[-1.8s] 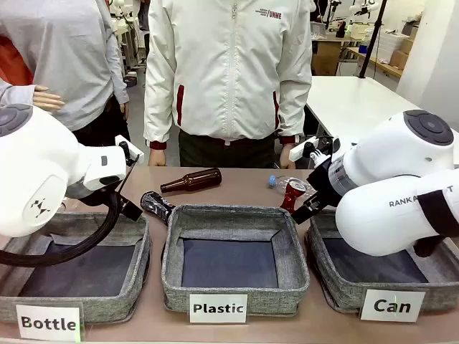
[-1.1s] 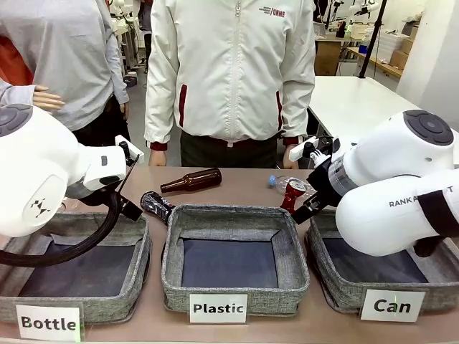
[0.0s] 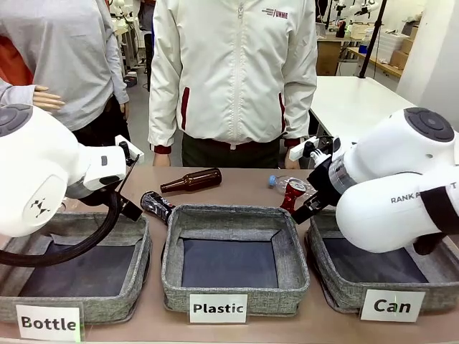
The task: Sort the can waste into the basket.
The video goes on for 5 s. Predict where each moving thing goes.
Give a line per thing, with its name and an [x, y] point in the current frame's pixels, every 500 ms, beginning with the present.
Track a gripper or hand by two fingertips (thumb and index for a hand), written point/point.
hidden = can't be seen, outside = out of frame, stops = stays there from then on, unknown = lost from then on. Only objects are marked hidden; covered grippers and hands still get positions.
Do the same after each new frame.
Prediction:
large clear plastic bottle: [75, 183] [75, 183] [75, 183] [75, 183] [74, 183] [111, 181] [174, 178] [226, 187] [234, 243] [240, 271] [239, 266]
hand on the left: [169, 173]/[163, 180] [166, 173]/[160, 179] [166, 170]/[160, 177] [163, 162]/[156, 170] [120, 176]/[99, 175] [128, 181]/[101, 186] [187, 168]/[165, 193] [239, 173]/[220, 207] [241, 205]/[224, 220] [215, 174]/[207, 185] [196, 164]/[191, 170]
robot's left gripper: [138, 217]/[112, 201] [126, 179]/[98, 172] outside outside stops
robot's right gripper: [319, 202]/[294, 218] [363, 180]/[337, 182] [456, 184]/outside outside outside [439, 187]/[440, 175] [356, 162]/[342, 172] [349, 166]/[336, 179] [366, 166]/[368, 187] [369, 173]/[372, 192] [334, 176]/[334, 194]

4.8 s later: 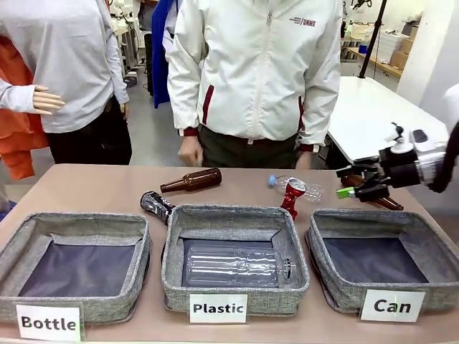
brown glass bottle: [369, 190] [369, 190] [369, 190] [369, 190] [369, 190] [369, 190] [346, 172] [289, 137] [250, 118] [227, 117] [185, 131]
hand on the left: [201, 162]/[196, 168] [188, 167]/[183, 173] [177, 171]/[171, 178] [172, 172]/[166, 178] [173, 172]/[167, 179] [177, 170]/[171, 177] [184, 169]/[177, 176] [201, 160]/[196, 168] [229, 130]/[227, 147] [234, 113]/[228, 135] [199, 132]/[188, 147]
hand on the right: [296, 171]/[301, 176] [280, 168]/[286, 174] [268, 166]/[275, 172] [281, 163]/[289, 168] [339, 162]/[355, 163] [355, 183]/[375, 181] [344, 175]/[363, 177] [284, 133]/[296, 147] [238, 118]/[246, 133] [245, 128]/[250, 140] [268, 161]/[275, 166]
robot's right gripper: [340, 175]/[341, 193] [334, 177]/[335, 194] [316, 183]/[316, 201] [305, 188]/[305, 205] [299, 191]/[299, 207] [345, 180]/[345, 195] outside outside [456, 190]/[451, 201] [377, 166]/[374, 188] [336, 164]/[332, 186]

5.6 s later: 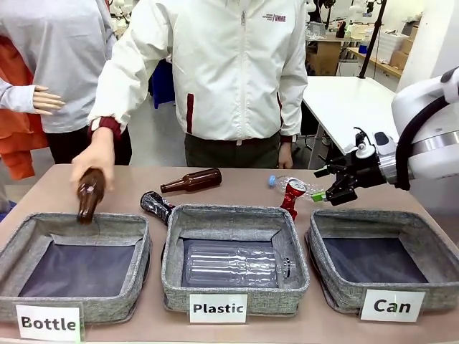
brown glass bottle: [90, 193] [74, 251] [75, 264] [71, 264] [66, 265] stops
crushed red can: [291, 201] [291, 201] [291, 201] [291, 201] [291, 201] [292, 201] [305, 193] [328, 180] [362, 179] [425, 216] [409, 215]
hand on the left: [110, 189]/[79, 195] [91, 238]/[56, 251] [89, 248]/[54, 265] [134, 192]/[118, 200] [165, 166]/[159, 172] [172, 171]/[166, 177] [178, 171]/[171, 178] [186, 168]/[177, 175] [197, 164]/[188, 171] [212, 162]/[206, 170] [212, 183]/[203, 188]
hand on the right: [279, 166]/[284, 171] [276, 164]/[281, 169] [276, 163]/[281, 168] [274, 166]/[279, 171] [268, 168]/[274, 174] [264, 169]/[271, 174] [265, 169]/[271, 174] [268, 169]/[274, 175] [271, 169]/[278, 175] [278, 171]/[284, 176] [281, 171]/[288, 177]
robot's right gripper: [316, 176]/[313, 197] [307, 181]/[306, 200] [306, 185]/[306, 203] [301, 186]/[301, 204] [293, 191]/[295, 208] [284, 200]/[285, 205] [283, 201]/[283, 202] [290, 186]/[291, 190] [350, 179]/[353, 186] [412, 215]/[418, 225] [399, 215]/[403, 225]

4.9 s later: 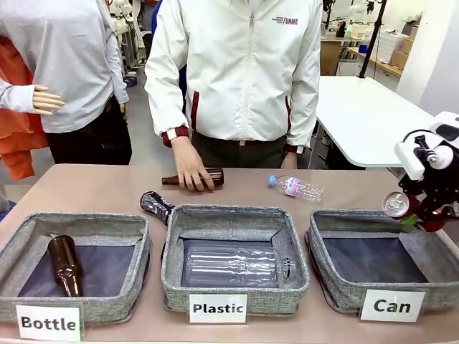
brown glass bottle: [195, 178] [205, 164] [210, 153] [192, 160] [143, 201] [113, 256] [109, 264] stops
crushed red can: [413, 212] [393, 229] [372, 243] [355, 247] stops
hand on the left: [212, 187]/[201, 190] [211, 167]/[210, 179] [206, 151]/[214, 170] [183, 159]/[186, 178] [141, 191]/[127, 214] [130, 234]/[102, 251] [128, 240]/[106, 245] [145, 207]/[131, 214] [161, 174]/[156, 182] [169, 172]/[163, 179] [174, 171]/[168, 177]
hand on the right: [281, 171]/[288, 177] [282, 172]/[288, 178] [283, 173]/[289, 178] [282, 173]/[289, 178] [281, 172]/[287, 177] [279, 170]/[286, 176] [276, 170]/[283, 176] [272, 169]/[278, 176] [267, 169]/[273, 176] [264, 169]/[271, 175] [262, 169]/[269, 175]
robot's right gripper: [400, 214]/[404, 223] [397, 204]/[412, 234] [394, 205]/[408, 232] [382, 208]/[397, 239] [382, 180]/[397, 186] [383, 165]/[393, 155] [385, 169]/[396, 162] stops

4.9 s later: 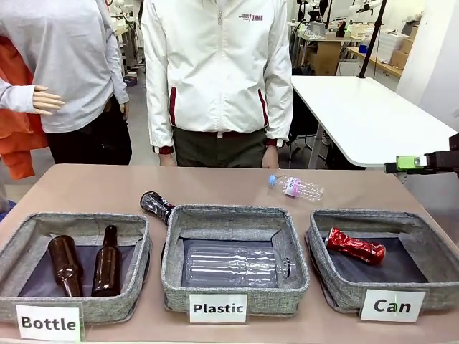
large clear plastic bottle: [239, 266] [239, 266] [239, 266] [239, 266] [239, 266] [239, 266] [239, 266] [239, 266] [239, 269] [239, 273] [239, 275]
small plastic bottle with blue cap: [296, 188] [296, 188] [296, 188] [296, 188] [296, 188] [296, 188] [280, 172] [266, 162] [252, 184] [239, 226] [231, 251]
hand on the left: [175, 171]/[169, 177] [171, 171]/[164, 178] [171, 171]/[165, 178] [172, 172]/[165, 178] [172, 173]/[166, 179] [174, 173]/[167, 179] [181, 172]/[174, 179] [184, 170]/[178, 177] [184, 168]/[178, 174] stops
hand on the right: [263, 168]/[269, 175] [261, 171]/[268, 176] [263, 168]/[269, 174] [263, 164]/[273, 171] [270, 161]/[285, 171] [276, 177]/[293, 199] [286, 176]/[275, 183] [278, 171]/[259, 175] [268, 178]/[253, 185] [260, 193]/[252, 207] [258, 191]/[254, 209]
robot's left gripper: outside outside outside outside [100, 189]/[73, 199] [133, 181]/[102, 190] [137, 184]/[107, 191] [167, 174]/[139, 176] [156, 185]/[137, 177] [88, 171]/[87, 161] [79, 194]/[79, 180]

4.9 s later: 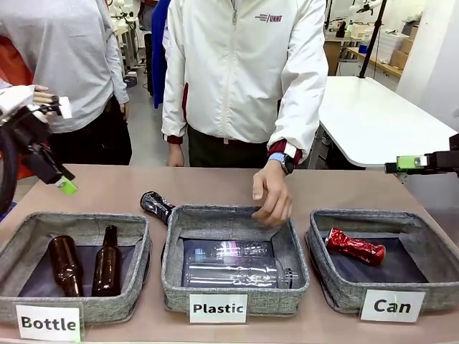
crushed black can: [161, 208] [161, 208] [161, 208] [161, 208] [161, 208] [161, 208] [161, 208] [161, 207] [162, 201] [139, 186] [77, 178]
hand on the left: [183, 164]/[177, 171] [184, 168]/[178, 174] [181, 169]/[175, 176] [177, 171]/[171, 178] [176, 173]/[170, 179] [181, 174]/[174, 180] [190, 174]/[184, 180] [203, 173]/[197, 180] [205, 173]/[199, 179] [195, 173]/[188, 179] [189, 175]/[182, 181]
hand on the right: [257, 198]/[253, 216] [261, 166]/[257, 181] [265, 168]/[273, 173] [266, 170]/[273, 176] [269, 172]/[275, 178] [274, 173]/[280, 178] [285, 176]/[292, 182] [297, 178]/[303, 184] [299, 179]/[306, 185] [292, 179]/[298, 184] [282, 177]/[288, 183]
robot's left gripper: [72, 193]/[73, 180] [114, 194]/[109, 180] [134, 196]/[127, 182] [131, 197]/[133, 179] [132, 194]/[150, 174] [141, 205]/[161, 185] [153, 217]/[171, 199] [161, 216]/[168, 210] [163, 211]/[163, 211] [148, 196]/[150, 193] [75, 209]/[80, 204]

